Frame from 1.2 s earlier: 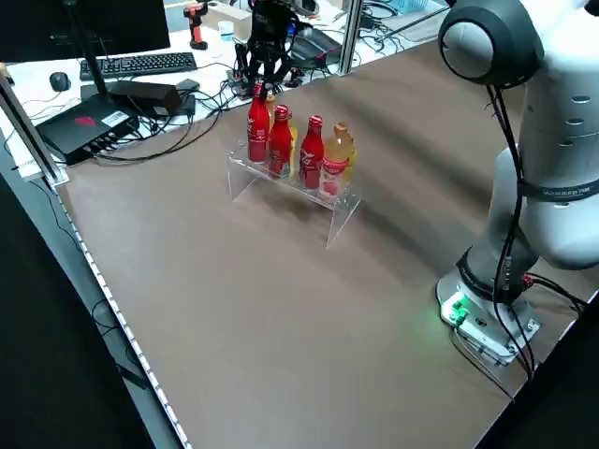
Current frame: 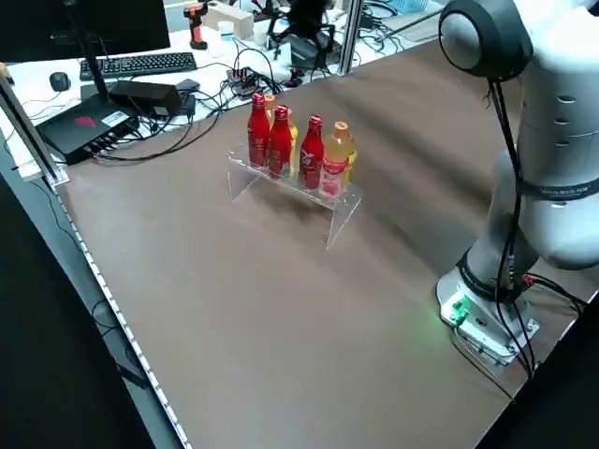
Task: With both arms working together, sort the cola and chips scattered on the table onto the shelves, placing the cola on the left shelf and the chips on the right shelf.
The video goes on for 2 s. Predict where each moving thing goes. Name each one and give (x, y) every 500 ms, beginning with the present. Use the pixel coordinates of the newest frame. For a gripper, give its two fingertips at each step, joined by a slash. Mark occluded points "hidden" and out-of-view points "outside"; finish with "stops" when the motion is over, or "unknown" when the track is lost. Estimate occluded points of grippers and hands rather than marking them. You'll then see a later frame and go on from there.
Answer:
robot's left gripper: (317, 67)/(282, 57) (371, 62)/(344, 53) (378, 38)/(353, 37) outside/(363, 2) (388, 7)/(359, 9)

